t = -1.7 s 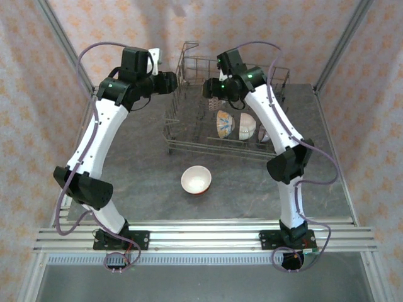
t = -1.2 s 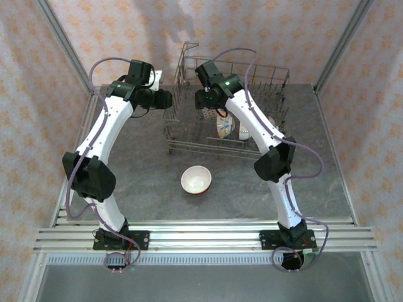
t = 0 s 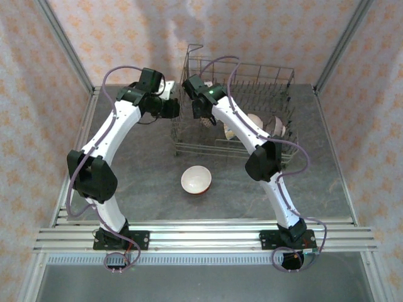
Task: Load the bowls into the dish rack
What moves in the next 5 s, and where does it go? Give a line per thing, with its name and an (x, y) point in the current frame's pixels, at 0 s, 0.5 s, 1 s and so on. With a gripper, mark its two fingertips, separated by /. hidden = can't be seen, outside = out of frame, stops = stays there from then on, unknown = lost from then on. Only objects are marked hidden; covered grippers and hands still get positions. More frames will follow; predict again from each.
brown lattice-patterned bowl: (207, 115) (209, 119) (211, 122) (212, 125) (213, 125) stops
robot's left gripper: (178, 113)/(179, 113) (179, 116)/(183, 116) (177, 115)/(181, 115) (177, 115)/(181, 115) (177, 117)/(180, 117) (173, 119)/(177, 119) (183, 148)/(187, 150) (203, 177)/(210, 181) (206, 181)/(212, 184) (207, 184)/(211, 186) (207, 183)/(208, 183)
robot's right gripper: (201, 112)/(216, 110) (205, 117)/(219, 115) (205, 119)/(219, 118) (206, 122)/(220, 123) (205, 122)/(221, 122) (202, 108)/(221, 107) (203, 93)/(226, 92) (225, 107)/(250, 106) (228, 112)/(252, 112) stops

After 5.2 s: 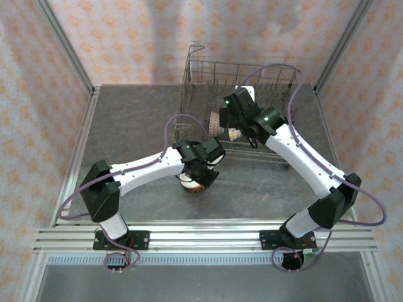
orange bowl with white interior: (194, 177) (194, 162) (193, 146) (209, 120) (219, 110) (224, 106) (227, 104) (228, 104) stops
robot's left gripper: (207, 180)/(207, 181) (206, 177)/(206, 177) (202, 154)/(202, 154) (217, 120)/(218, 120) (225, 113)/(226, 113) (229, 110)/(230, 110) (232, 108)/(232, 108) (234, 108)/(235, 108) (234, 108)/(235, 108) (233, 107)/(235, 109) (230, 104)/(237, 108)
robot's right gripper: (227, 115)/(252, 114) (229, 113)/(253, 114) (229, 107)/(252, 112) (234, 94)/(253, 104) (232, 86)/(247, 99) (228, 92)/(241, 106) (227, 96)/(239, 110) (227, 98)/(238, 110) (229, 100)/(238, 109) stops

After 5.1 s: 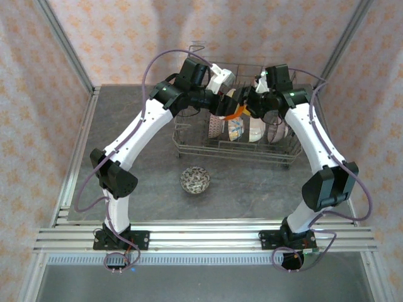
wire dish rack: (237, 113) (237, 113) (237, 113) (237, 113) (237, 113) (237, 113) (236, 113) (236, 113) (235, 113) (232, 115) (227, 117)
brown lattice-patterned bowl: (216, 125) (216, 125) (216, 125) (216, 125) (216, 125) (216, 125) (216, 125) (215, 126) (215, 126) (212, 127) (206, 130)
blue and yellow patterned bowl: (236, 127) (236, 127) (236, 127) (236, 127) (236, 127) (236, 127) (235, 127) (235, 127) (234, 127) (231, 128) (226, 130)
white bowl: (257, 128) (257, 128) (257, 128) (257, 128) (257, 128) (257, 128) (257, 128) (256, 128) (256, 128) (253, 129) (247, 131)
lilac bowl: (277, 130) (277, 130) (277, 130) (277, 130) (277, 130) (277, 130) (277, 130) (276, 130) (276, 130) (273, 130) (268, 132)
orange bowl with white interior: (232, 104) (247, 85) (263, 79) hidden hidden hidden hidden hidden hidden hidden hidden
robot's left gripper: (229, 102)/(237, 107) (198, 93)/(210, 96) (177, 95)/(191, 96) (182, 96)/(194, 97) (185, 92)/(197, 94) (183, 89)/(195, 90) (177, 89)/(189, 89) (176, 93)/(187, 93) (182, 89)/(186, 89) (171, 94)/(173, 94) (157, 97)/(167, 96)
robot's right gripper: (231, 101)/(241, 109) (243, 82)/(255, 87) (257, 73)/(270, 76) (270, 76)/(283, 75) (276, 80)/(289, 79) (278, 85)/(290, 83) (275, 82)/(287, 81) (277, 84)/(289, 83) (272, 86)/(284, 85) (265, 87)/(277, 85) (261, 83)/(274, 82)

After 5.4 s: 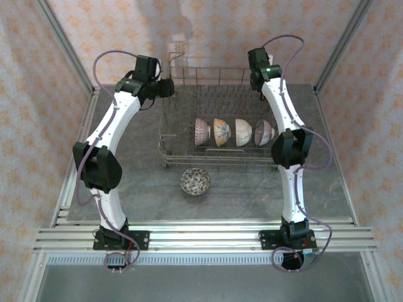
robot's right gripper: (261, 83)/(273, 83) (261, 87)/(273, 86) (262, 87)/(274, 86) (262, 87)/(274, 85) (260, 83)/(272, 80) (262, 82)/(275, 78) (257, 91)/(269, 87) (258, 91)/(270, 87) (257, 92)/(269, 88) (261, 85)/(273, 81) (259, 88)/(271, 85)

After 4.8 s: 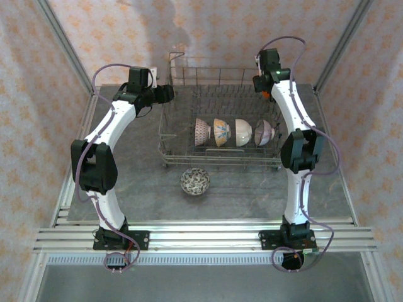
brown lattice-patterned bowl: (202, 132) (202, 132) (202, 132) (202, 132) (202, 132) (202, 132) (202, 132) (202, 132) (202, 132) (203, 134) (209, 138)
orange bowl with white interior: (267, 87) (266, 91) (264, 92) (263, 93) (263, 94) (263, 95) (262, 96) (261, 96) hidden hidden hidden
black and white floral bowl: (195, 181) (195, 181) (195, 181) (195, 181) (195, 181) (195, 181) (195, 181) (195, 181) (195, 181) (196, 184) (198, 189)
robot's left gripper: (161, 94)/(171, 92) (161, 94)/(172, 92) (161, 94)/(172, 92) (162, 93)/(172, 91) (162, 93)/(172, 91) (161, 95)/(171, 93) (162, 96)/(172, 94) (166, 100)/(176, 99) (160, 111)/(172, 109) (160, 139)/(169, 137) (165, 141)/(178, 139)
robot's right gripper: (261, 84)/(273, 81) (259, 89)/(271, 86) (258, 92)/(269, 88) (257, 92)/(269, 88) (256, 93)/(269, 90) (256, 93)/(271, 90) (253, 89)/(271, 85) (249, 87)/(268, 82) (241, 94)/(262, 88) (243, 106)/(264, 103) (244, 114)/(265, 110)

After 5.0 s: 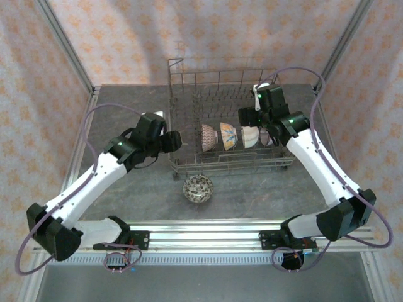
robot's left gripper: (165, 141)/(178, 139) (151, 142)/(166, 141) (159, 181)/(171, 182) (179, 182)/(190, 183) (177, 178)/(189, 179) (173, 169)/(186, 171) (180, 175)/(193, 177) (180, 187)/(192, 189) (180, 192)/(192, 192) (183, 193)/(190, 193) (185, 193)/(189, 192)

